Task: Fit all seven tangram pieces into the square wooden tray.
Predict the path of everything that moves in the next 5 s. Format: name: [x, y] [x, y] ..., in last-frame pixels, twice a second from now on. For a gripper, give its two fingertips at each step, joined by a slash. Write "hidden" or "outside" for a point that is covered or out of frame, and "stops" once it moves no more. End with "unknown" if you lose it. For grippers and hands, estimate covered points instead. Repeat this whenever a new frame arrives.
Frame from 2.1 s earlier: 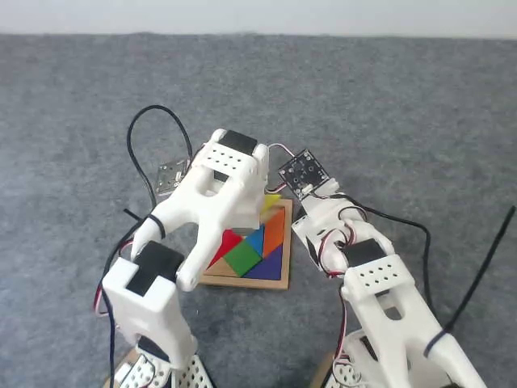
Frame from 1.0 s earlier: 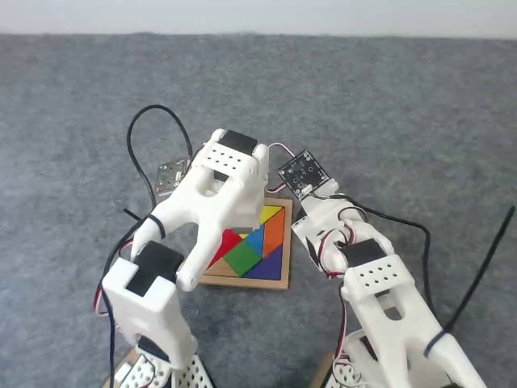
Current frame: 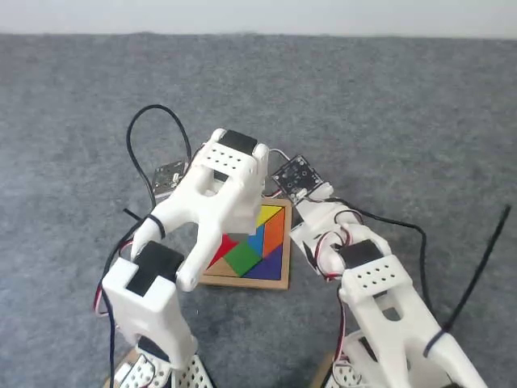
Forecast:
left gripper: [226, 214]/[242, 194] [224, 211]/[240, 191] [217, 202]/[231, 188] [205, 190]/[217, 182] [195, 178]/[201, 175] [189, 166]/[194, 165] [184, 169]/[189, 169] [178, 181]/[182, 181] [166, 221]/[170, 221] [154, 226]/[159, 226] [155, 227]/[159, 227]
right gripper: [297, 213]/[301, 210] [299, 207]/[303, 204] [287, 211]/[291, 208] [271, 220]/[275, 217] [307, 187]/[311, 185] [306, 189]/[310, 188] [310, 188]/[314, 186] [313, 196]/[317, 194] [317, 237]/[321, 234] [319, 251]/[323, 249] [319, 251]/[323, 249]

